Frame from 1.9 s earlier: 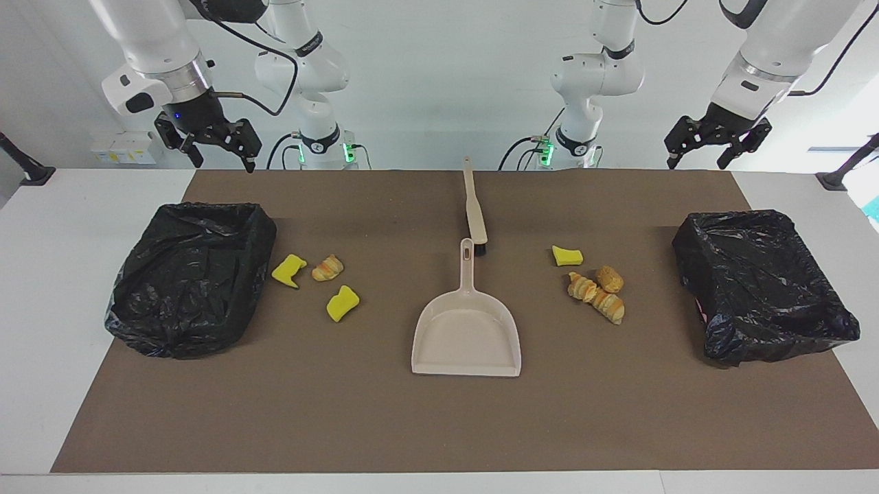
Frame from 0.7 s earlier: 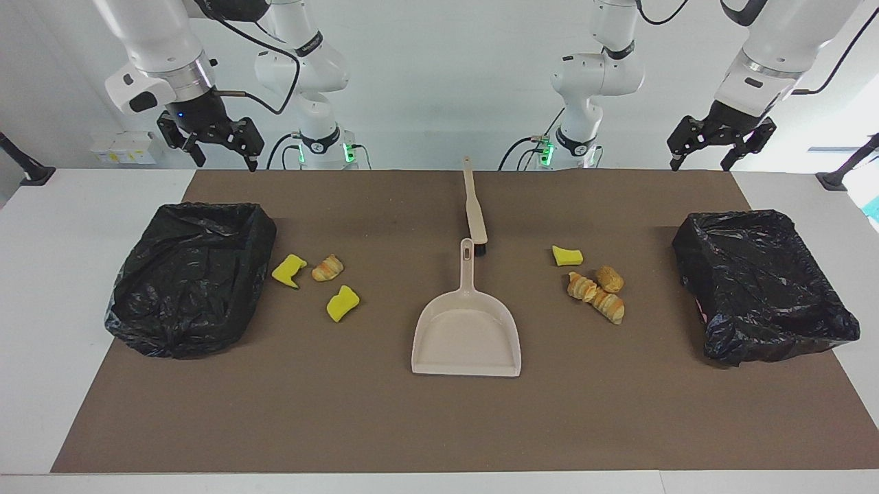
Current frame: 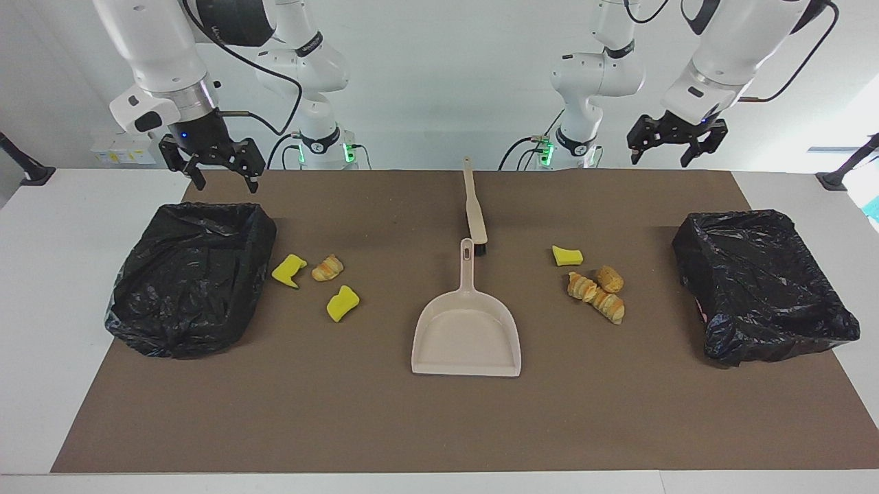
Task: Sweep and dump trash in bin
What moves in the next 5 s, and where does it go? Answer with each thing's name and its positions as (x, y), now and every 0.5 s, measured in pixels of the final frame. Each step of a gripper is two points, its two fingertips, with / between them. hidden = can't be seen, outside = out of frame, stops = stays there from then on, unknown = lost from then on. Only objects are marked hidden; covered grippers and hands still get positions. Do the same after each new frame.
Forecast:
beige dustpan: (466, 327) (466, 327) (466, 327) (466, 327) (466, 327) (466, 327) (466, 327) (459, 325) (451, 324) (437, 319) (429, 310)
beige hand brush with black bristles: (475, 211) (475, 211) (475, 211) (475, 211) (475, 211) (484, 210) (532, 190) (581, 204) (630, 220) (654, 255) (652, 274)
robot's left gripper: (636, 161)/(682, 163) (562, 179)/(603, 177) (486, 190)/(522, 187) (449, 185)/(481, 183) (458, 188)/(479, 186) (475, 183)/(484, 182) (521, 159)/(531, 158) (561, 156)/(571, 155) (610, 182)/(621, 181) (662, 227)/(672, 226) (633, 245)/(643, 245)
robot's right gripper: (203, 187)/(252, 190) (215, 222)/(263, 222) (272, 251)/(318, 249) (341, 252)/(384, 252) (397, 267)/(433, 270) (445, 279)/(477, 283) (451, 278)/(479, 282) (456, 266)/(481, 269) (450, 264)/(463, 265) (404, 258)/(418, 255) (374, 261)/(386, 252)

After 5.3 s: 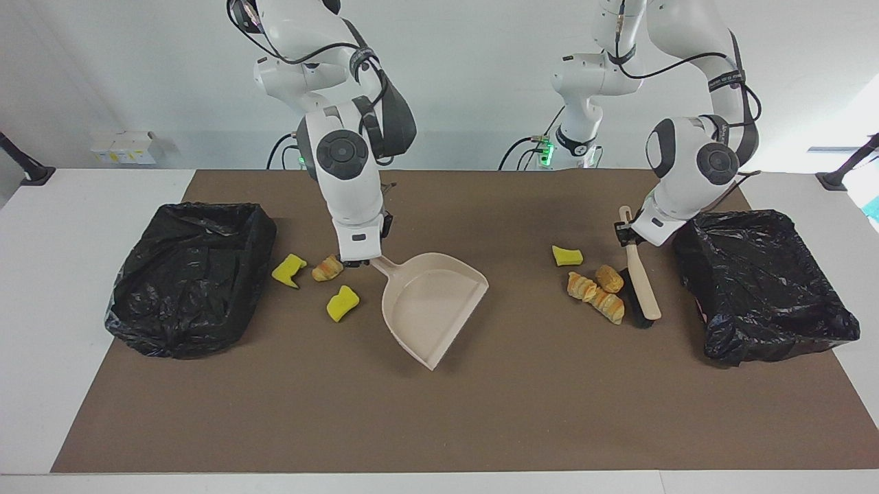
beige dustpan: (429, 302) (420, 280) (420, 270) (428, 271) (434, 274) (437, 276) (437, 278) (430, 281) (416, 273) (420, 272) (424, 274)
beige hand brush with black bristles: (637, 273) (622, 271) (609, 273) (583, 272) (535, 262) (508, 252) (501, 242) (581, 227) (584, 220) (549, 230) (495, 231)
long striped croissant: (608, 306) (605, 306) (593, 308) (564, 306) (516, 297) (479, 290) (451, 286) (444, 289) (430, 280) (435, 277) (439, 279)
short striped croissant: (582, 287) (579, 287) (567, 288) (541, 285) (496, 273) (462, 265) (435, 261) (427, 264) (411, 256) (415, 255) (420, 257)
golden bread roll: (608, 279) (600, 280) (588, 282) (561, 280) (517, 271) (484, 265) (461, 261) (453, 264) (437, 254) (441, 252) (444, 253)
yellow and green sponge piece: (567, 255) (567, 255) (567, 255) (567, 255) (567, 255) (567, 255) (567, 255) (567, 255) (567, 255) (540, 257) (512, 259)
robot's left gripper: (624, 244)/(634, 243) (607, 240)/(617, 239) (592, 244)/(601, 243) (568, 242)/(577, 241) (523, 232)/(533, 232) (481, 221)/(490, 222) (488, 209)/(497, 209) (563, 196)/(572, 194) (562, 194)/(570, 190) (532, 209)/(540, 207) (479, 202)/(487, 202)
robot's right gripper: (365, 262)/(374, 252) (359, 258)/(365, 247) (359, 259)/(362, 247) (369, 262)/(372, 250) (375, 267)/(377, 256) (376, 270)/(379, 259) (377, 270)/(379, 259) (368, 274)/(370, 262) (355, 272)/(356, 260) (360, 271)/(361, 259) (364, 274)/(365, 262)

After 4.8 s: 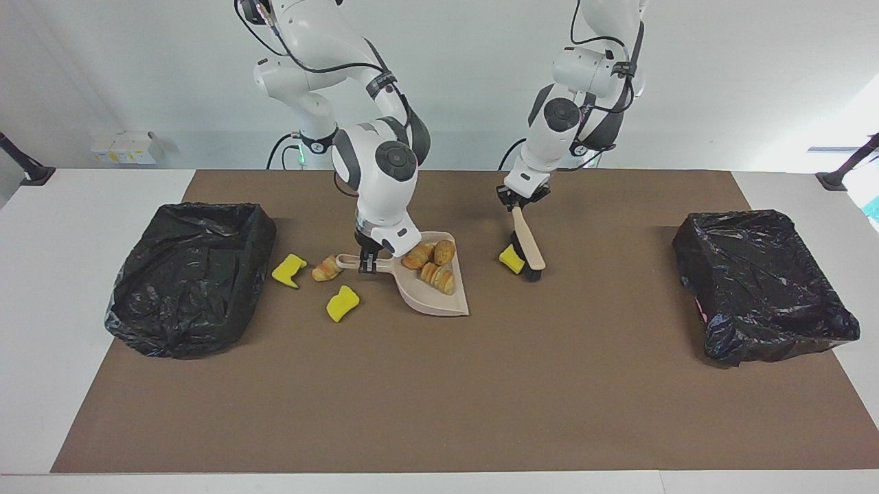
beige dustpan: (423, 273) (426, 274) (426, 277) (430, 285) (428, 295) (401, 295) (342, 270) (254, 245) (184, 234) (145, 237) (137, 240)
beige hand brush with black bristles: (523, 237) (466, 224) (458, 226) (492, 229) (519, 225) (499, 215) (470, 210) stops
long striped croissant: (438, 277) (439, 280) (439, 282) (443, 290) (441, 301) (414, 301) (355, 276) (265, 251) (193, 241) (157, 243) (167, 259)
short striped croissant: (419, 255) (420, 258) (420, 261) (425, 268) (425, 276) (400, 275) (341, 248) (257, 225) (186, 213) (153, 215) (165, 228)
golden bread roll: (444, 252) (445, 254) (442, 257) (447, 264) (448, 273) (424, 271) (366, 244) (280, 221) (212, 212) (182, 218) (195, 233)
yellow and green sponge piece: (512, 259) hidden hidden (467, 276) (465, 281) (441, 280) (384, 253) (297, 231) (225, 224) (193, 233) (199, 249)
robot's left gripper: (509, 210)/(517, 209) (456, 195)/(465, 196) (445, 196)/(454, 197) (467, 202)/(476, 202) (509, 196)/(519, 194) (484, 186)/(493, 185) (458, 183)/(466, 183) (457, 186)/(466, 185) (456, 193)/(484, 191) (498, 215)/(531, 209) (564, 220)/(600, 218)
robot's right gripper: (363, 272)/(364, 260) (365, 275)/(366, 263) (366, 276)/(367, 264) (369, 279)/(372, 267) (366, 283)/(370, 272) (331, 282)/(336, 270) (267, 260)/(272, 247) (179, 238)/(185, 225) (101, 211)/(110, 199) (57, 201)/(67, 189) (57, 198)/(70, 187)

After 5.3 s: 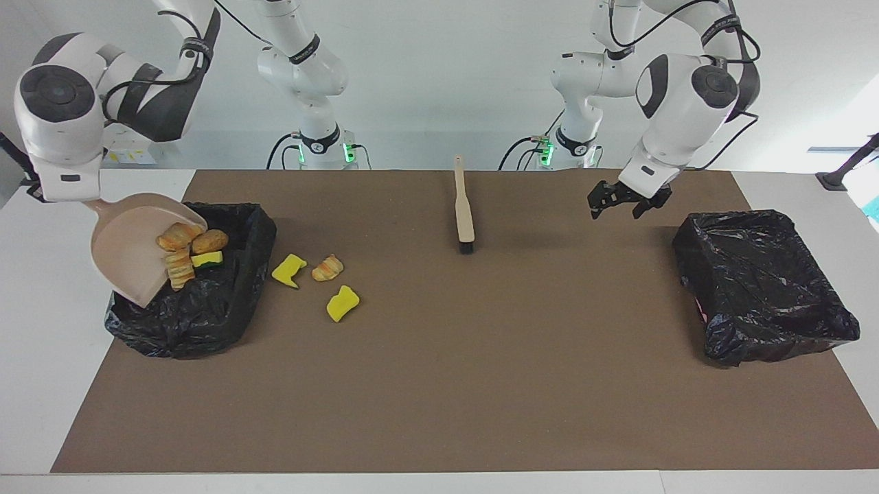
beige dustpan: (137, 242) (132, 235) (144, 228) (195, 240) (229, 262) (292, 292) (380, 327) (441, 350) (468, 360) stops
long striped croissant: (179, 269) (189, 262) (195, 258) hidden hidden (195, 258) stops
short striped croissant: (179, 236) (203, 237) (209, 237) hidden hidden (209, 237) stops
golden bread roll: (209, 242) (230, 237) (232, 236) hidden hidden (232, 236) stops
robot's left gripper: (598, 216)/(636, 215) (652, 193)/(694, 191) (655, 187)/(698, 186) (660, 184)/(703, 182) (663, 177)/(706, 175) (670, 171)/(713, 169) (676, 159)/(719, 156) stops
robot's right gripper: (64, 193)/(77, 182) (51, 182)/(64, 170) (66, 170)/(78, 158) (116, 189)/(128, 177) (163, 199)/(179, 191) (264, 216)/(280, 213) (368, 255)/(383, 254) (438, 283)/(451, 282) (453, 295)/(470, 294) (440, 285)/(481, 283) (425, 238)/(466, 236)

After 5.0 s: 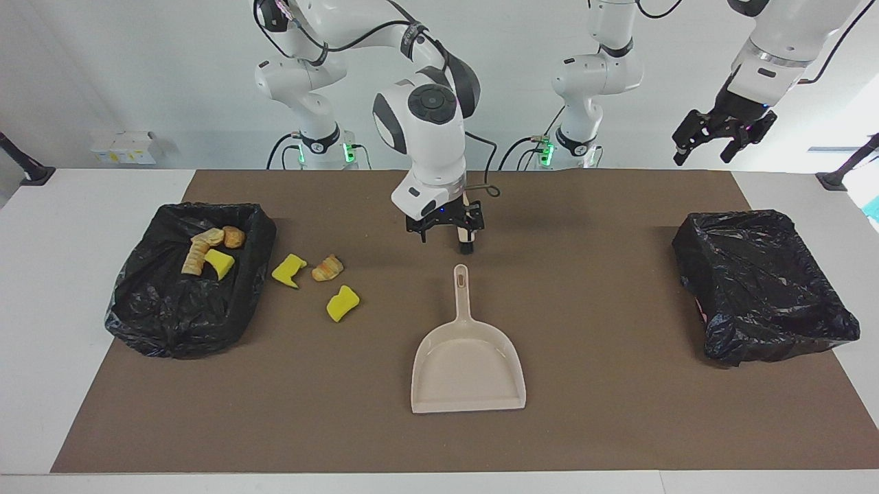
beige dustpan: (467, 361) (467, 361) (467, 361) (467, 361) (467, 361) (467, 361) (467, 361) (480, 361) (515, 329) (548, 292) (545, 284)
beige hand brush with black bristles: (464, 211) (464, 211) (464, 211) (464, 211) (464, 211) (454, 209) (409, 194) (357, 198) (308, 209) (274, 223) (287, 243)
robot's left gripper: (681, 162)/(724, 159) (676, 184)/(718, 179) (617, 247)/(655, 239) (559, 278)/(598, 272) (475, 305)/(513, 301) (452, 306)/(490, 302) (453, 304)/(480, 302) (475, 303)/(488, 304) (541, 273)/(554, 280) (603, 252)/(612, 263) (598, 255)/(604, 266)
robot's right gripper: (425, 240)/(466, 239) (433, 198)/(471, 199) (447, 177)/(481, 178) (445, 177)/(472, 178) (455, 181)/(469, 181) (451, 178)/(460, 179) (412, 155)/(421, 157) (369, 160)/(378, 164) (320, 173)/(329, 178) (292, 187)/(300, 193) (300, 210)/(308, 214)

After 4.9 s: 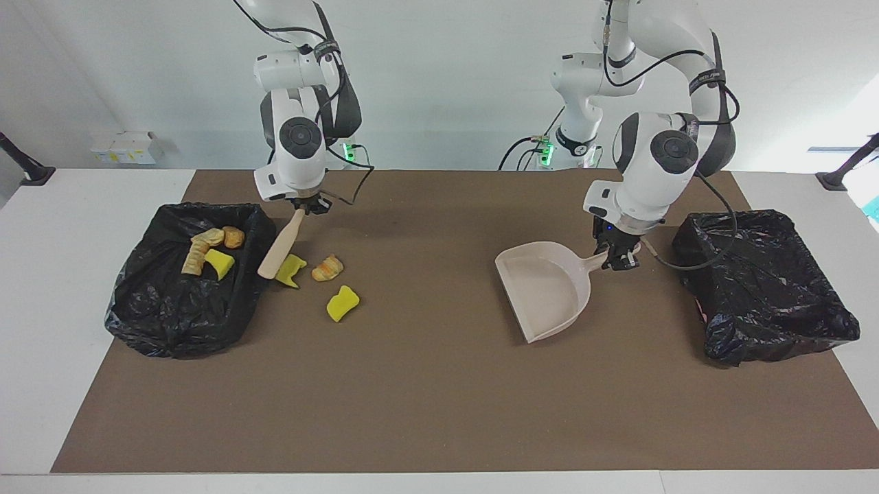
beige dustpan: (547, 285) (538, 276) (536, 276) (536, 276) (536, 276) (536, 276) (532, 275) (521, 274) (509, 273) (504, 269) (503, 265)
beige hand brush with black bristles: (282, 242) (309, 251) (374, 248) (365, 245) (329, 256) (351, 264) (409, 256) (458, 244) (444, 244) (385, 258) (356, 266)
notched yellow sponge piece: (288, 270) (314, 276) (375, 276) (387, 277) (387, 277) (396, 277) (435, 275) (492, 271) (517, 264) (513, 260) (511, 257)
yellow sponge piece: (342, 303) (342, 303) (367, 310) (371, 312) (371, 312) (385, 313) (418, 315) (435, 316) stops
small croissant piece: (327, 269) (336, 269) (368, 260) (374, 258) (374, 258) (383, 255) (403, 248) (412, 243) stops
robot's left gripper: (600, 256)/(607, 267) (589, 249)/(595, 259) (586, 246)/(592, 257) (586, 246)/(592, 257) (586, 246)/(592, 257) (586, 246)/(592, 256) (581, 245)/(588, 255) (565, 241)/(572, 251) (555, 242)/(562, 251) (550, 239)/(555, 249) (550, 237)/(555, 247)
robot's right gripper: (299, 207)/(308, 211) (318, 215)/(327, 218) (373, 212)/(383, 212) (371, 203)/(381, 203) (318, 218)/(328, 219) (345, 232)/(355, 232) (400, 224)/(409, 223) (462, 207)/(471, 205) (433, 206)/(442, 205) (375, 219)/(385, 219) (344, 230)/(354, 229)

